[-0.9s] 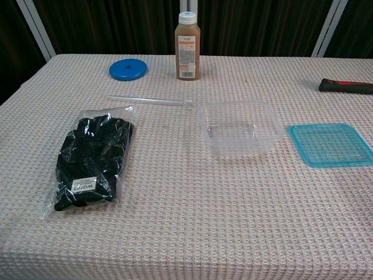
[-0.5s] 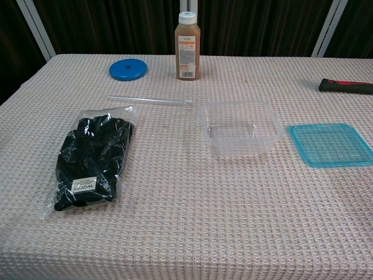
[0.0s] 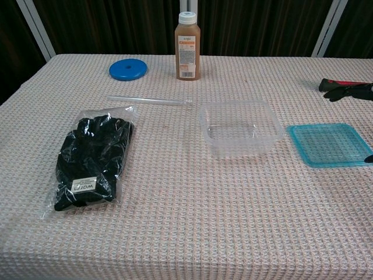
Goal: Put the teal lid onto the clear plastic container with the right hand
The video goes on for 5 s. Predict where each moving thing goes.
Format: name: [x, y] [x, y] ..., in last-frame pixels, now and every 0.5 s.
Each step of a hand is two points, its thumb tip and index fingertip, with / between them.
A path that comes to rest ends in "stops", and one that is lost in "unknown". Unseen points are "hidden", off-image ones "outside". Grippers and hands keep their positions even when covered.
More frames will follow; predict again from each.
teal plastic lid: [331, 145] [331, 145] [331, 142] [322, 128] [286, 108] [242, 114] [239, 121] [240, 121] [239, 121] [239, 119] [239, 118]
right hand: [365, 161]/[330, 100] [344, 167]/[313, 119] [342, 166]/[314, 122] [334, 151]/[306, 106] [297, 130]/[268, 85] [248, 136]/[228, 92] [243, 144]/[225, 100] [243, 143]/[228, 99] [242, 144]/[228, 100] [245, 147]/[218, 91] [276, 149]/[255, 97]

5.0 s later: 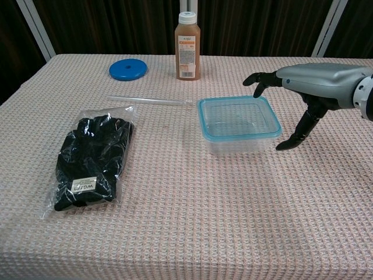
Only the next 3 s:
right hand: [276, 149]/[255, 97] [273, 151]/[253, 103] [272, 153]/[253, 104] [252, 150]/[225, 94] [235, 159]/[209, 105] [236, 158]/[209, 104] [253, 184]/[215, 126]

